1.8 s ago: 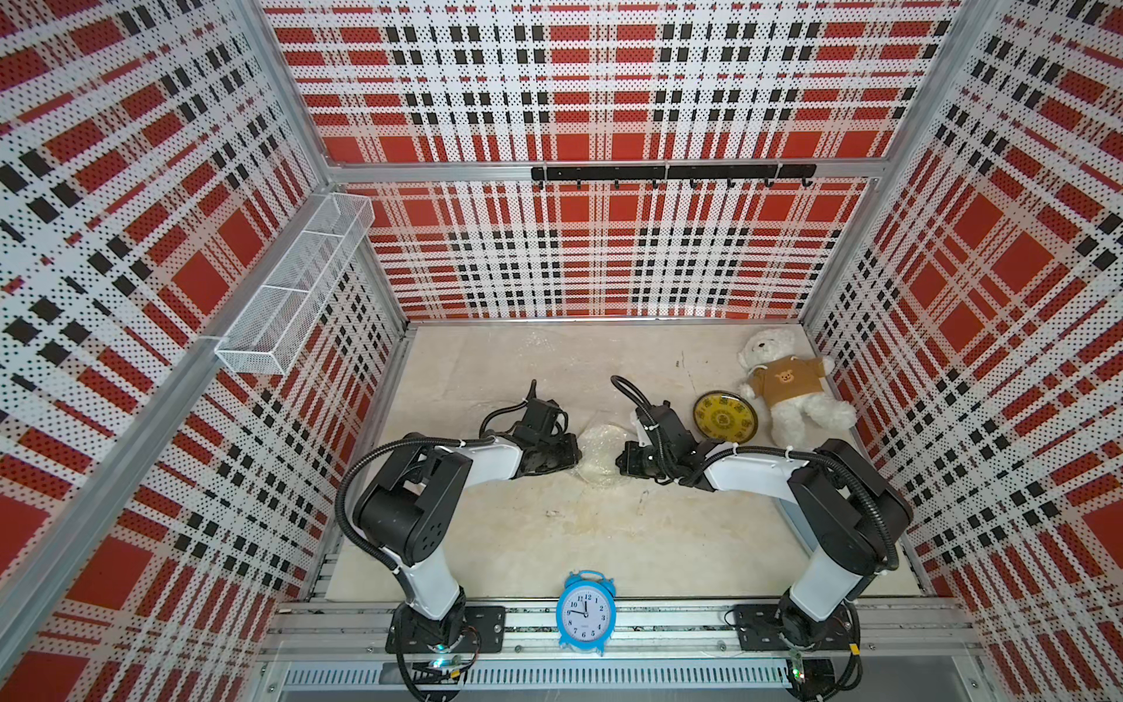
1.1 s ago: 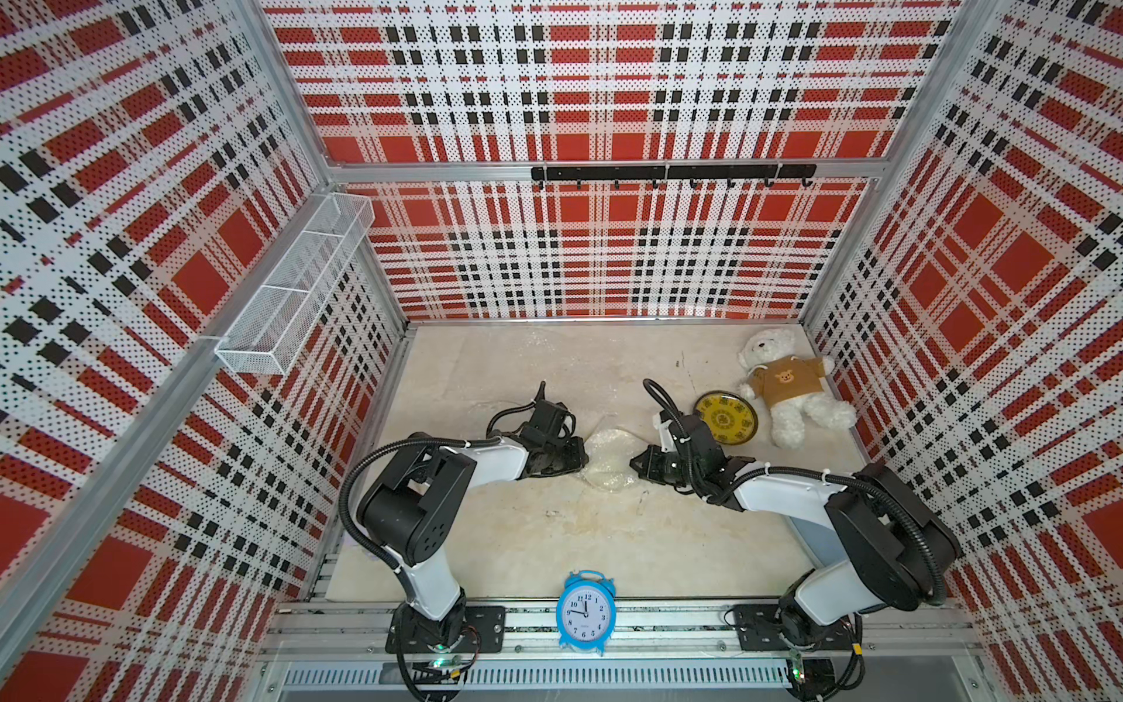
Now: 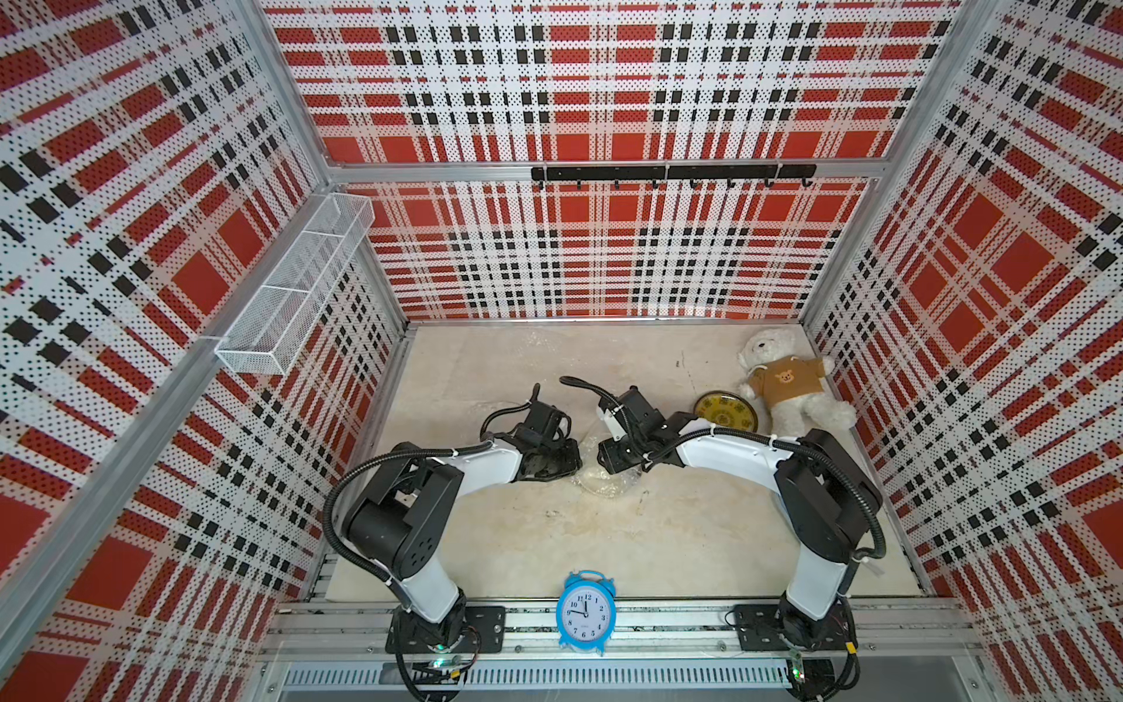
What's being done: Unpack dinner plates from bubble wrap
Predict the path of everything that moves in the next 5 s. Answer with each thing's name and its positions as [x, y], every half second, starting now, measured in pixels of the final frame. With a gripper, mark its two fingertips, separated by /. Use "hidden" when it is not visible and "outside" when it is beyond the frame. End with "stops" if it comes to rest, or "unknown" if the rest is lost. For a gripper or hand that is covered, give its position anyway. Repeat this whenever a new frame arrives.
robot's left gripper: [576, 466]/[580, 465] [577, 466]/[580, 465] [576, 466]/[579, 465] [576, 466]/[579, 465] [575, 467]/[578, 466] [570, 467]/[573, 466] [563, 467]/[566, 466] [565, 460]/[568, 458] [566, 459]/[569, 457] [568, 458]/[570, 457] [542, 452]/[569, 433]
robot's right gripper: [599, 460]/[615, 453] [604, 459]/[612, 456] [602, 460]/[607, 458] [605, 456]/[605, 456] [610, 450]/[611, 450] [623, 445]/[624, 445] [646, 432]/[660, 434] [605, 430]/[619, 430] [592, 452]/[605, 453] [623, 460]/[638, 463] [633, 452]/[648, 455]

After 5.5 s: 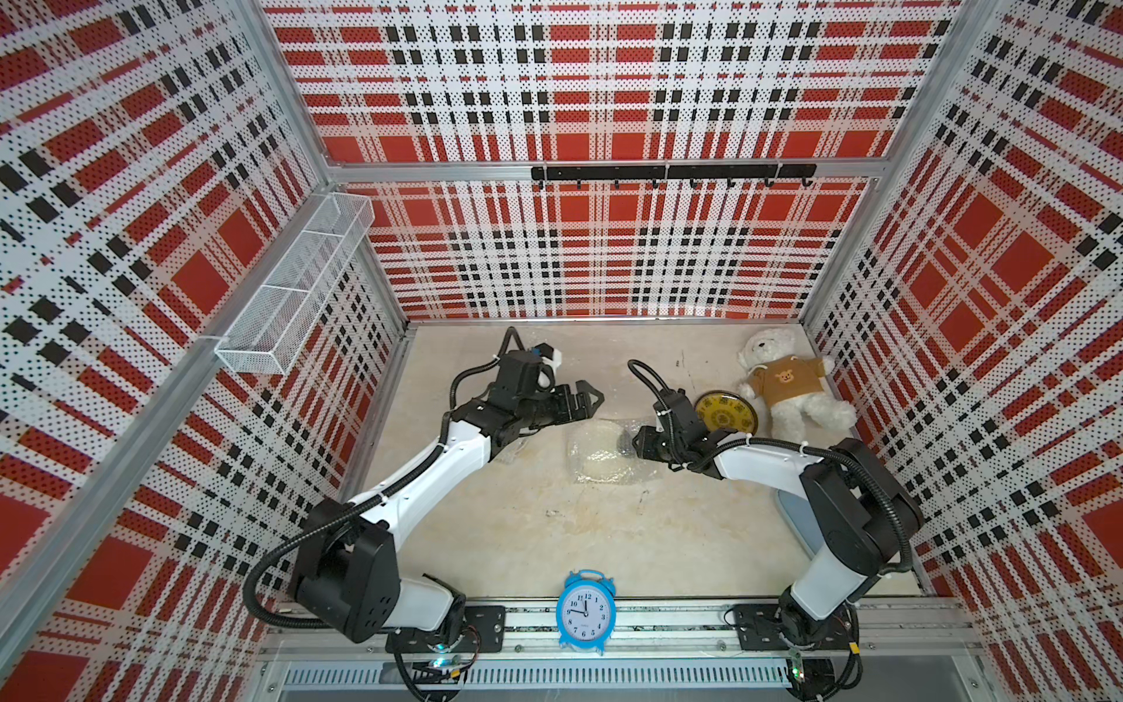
robot's left gripper: [568, 407]/[603, 400] [610, 446]/[644, 442] [570, 452]/[606, 446] [540, 457]/[578, 449] [593, 432]/[629, 427] [594, 453]/[630, 447] [562, 456]/[598, 447] [556, 453]/[590, 442] [569, 444]/[600, 431] [594, 413]/[623, 401] [586, 390]/[619, 380]
robot's right gripper: [634, 441]/[649, 443] [636, 438]/[650, 441] [637, 439]/[651, 442] [637, 440]/[652, 443] [638, 440]/[652, 443] [637, 438]/[652, 441] [638, 438]/[652, 441] [639, 437]/[654, 440] [637, 425]/[659, 430] [649, 405]/[673, 413] [644, 419]/[666, 425]

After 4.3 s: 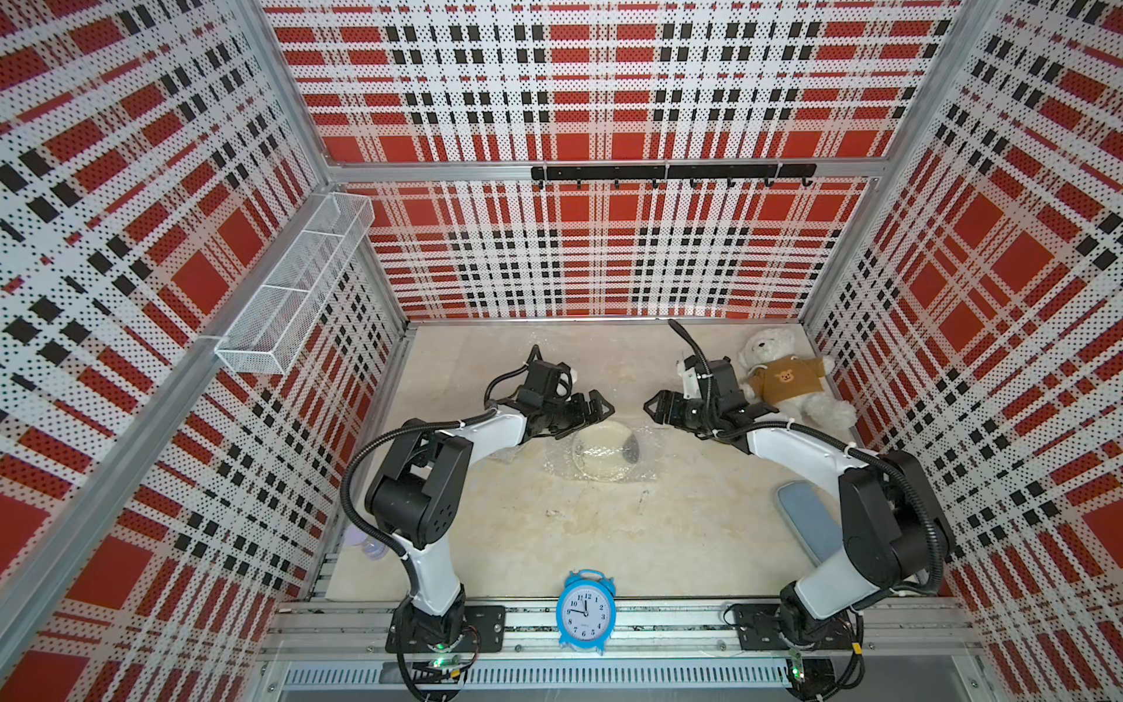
cream plate with dark patch: [605, 449] [605, 449] [605, 449] [605, 449] [605, 449] [605, 449] [609, 448] [619, 446] stops
clear bubble wrap sheet: [605, 451] [605, 451] [605, 451] [606, 451] [606, 451] [607, 451] [612, 450] [625, 448] stops
robot's left gripper: [584, 424]/[614, 411] [594, 398]/[625, 386] [567, 402]/[602, 392] [542, 417]/[578, 405] [541, 418]/[576, 405] [543, 420]/[578, 406] [544, 421]/[579, 408] [546, 425]/[581, 411] [549, 420]/[583, 407] [558, 409]/[591, 396] [596, 400]/[627, 390]
robot's right gripper: [644, 407]/[668, 414] [647, 411]/[669, 417] [640, 421]/[662, 426] [633, 416]/[654, 421] [630, 418]/[647, 422] [634, 424]/[640, 426] [642, 423]/[644, 423] [661, 421]/[662, 421] [669, 408]/[671, 409] [660, 432]/[662, 433] [656, 451]/[657, 451]

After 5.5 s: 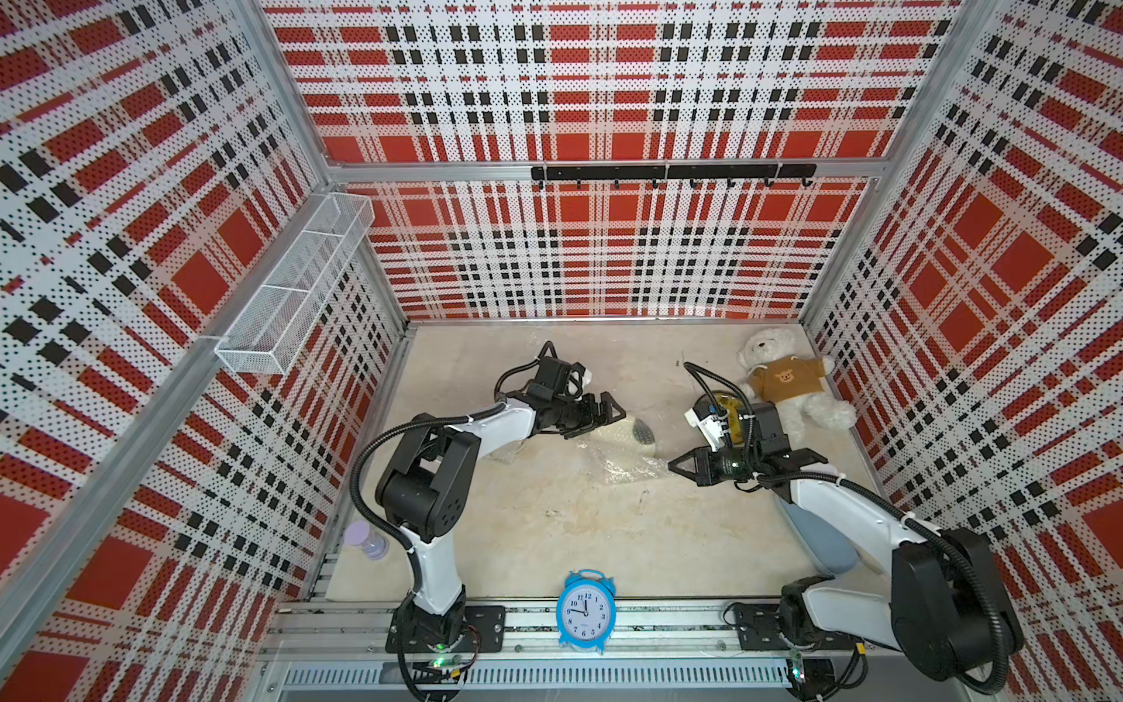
clear bubble wrap sheet: [625, 448] [628, 448] [635, 447] [644, 446] [643, 446] [640, 448] [639, 446] [638, 445] [633, 457] [630, 471] [630, 477]
robot's left gripper: [594, 426]/[624, 415] [569, 443]/[601, 430] [568, 437]/[600, 425] [586, 438]/[619, 429] [591, 451]/[624, 442] [599, 429]/[625, 423] [612, 428]/[614, 428] [618, 458]/[620, 459] [614, 502]/[624, 505] [574, 459]/[607, 462] [569, 457]/[602, 454]
robot's right gripper: [668, 468]/[669, 468] [678, 479]/[682, 479] [677, 428]/[691, 427] [670, 383]/[686, 387] [656, 395]/[671, 399] [657, 405]/[673, 409] [663, 397]/[679, 400] [667, 391]/[684, 394] [647, 425]/[664, 427] [655, 480]/[673, 481] [656, 479]/[674, 481]

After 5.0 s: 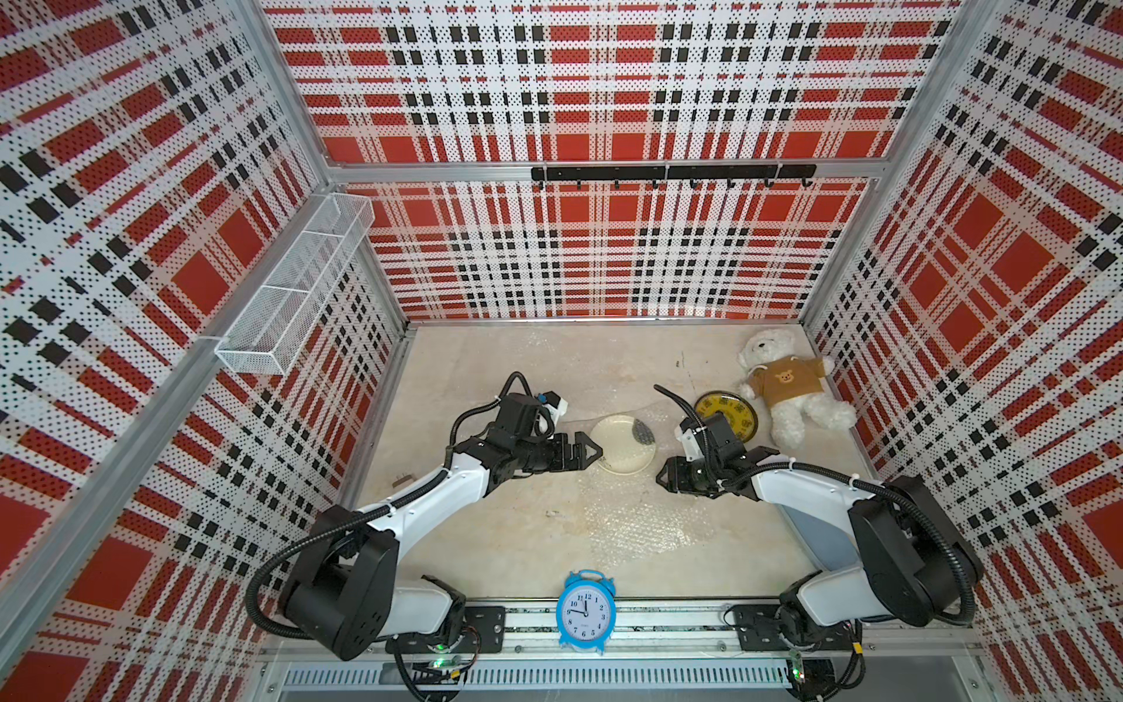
robot's left gripper: [569, 457]/[602, 453] [570, 466]/[606, 465] [581, 452]/[611, 450] [585, 454]/[607, 451] [597, 445]/[598, 444] [594, 417]/[596, 416] [589, 392]/[590, 392] [579, 385]/[580, 385] [565, 380]/[566, 379] [560, 384]/[560, 384] [547, 390]/[551, 386]
robot's right gripper: [656, 480]/[674, 482] [656, 462]/[673, 465] [658, 457]/[676, 461] [660, 456]/[678, 460] [660, 454]/[679, 458] [660, 450]/[682, 457] [653, 454]/[675, 461] [660, 462]/[681, 470] stops

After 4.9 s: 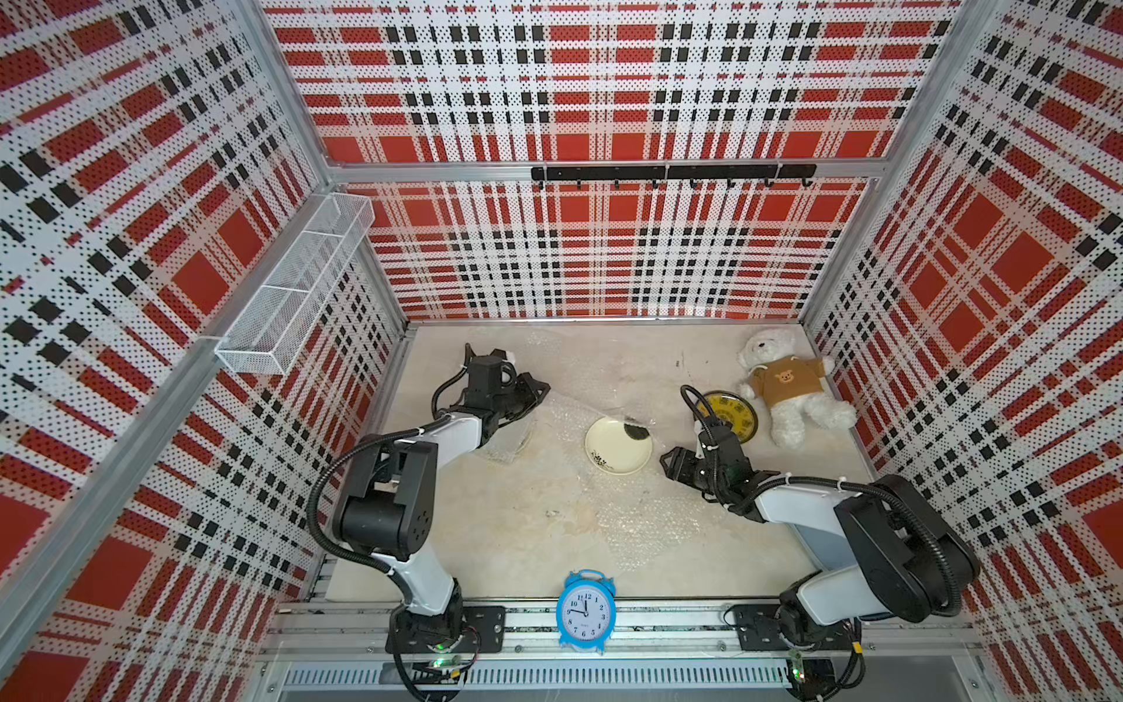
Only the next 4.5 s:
robot's left gripper: [547, 389]/[550, 387] [552, 370]/[588, 363] [607, 415]/[642, 441] [630, 424]/[661, 456] [632, 425]/[659, 454] [646, 421]/[670, 445] [645, 427]/[658, 441] [651, 426]/[653, 427] [643, 404]/[644, 405] [627, 393]/[628, 394]
robot's right gripper: [663, 459]/[683, 467] [663, 460]/[684, 468] [677, 449]/[699, 463] [690, 450]/[711, 469] [685, 475]/[703, 495] [682, 469]/[698, 489] [681, 470]/[696, 490] [676, 467]/[691, 485] stops

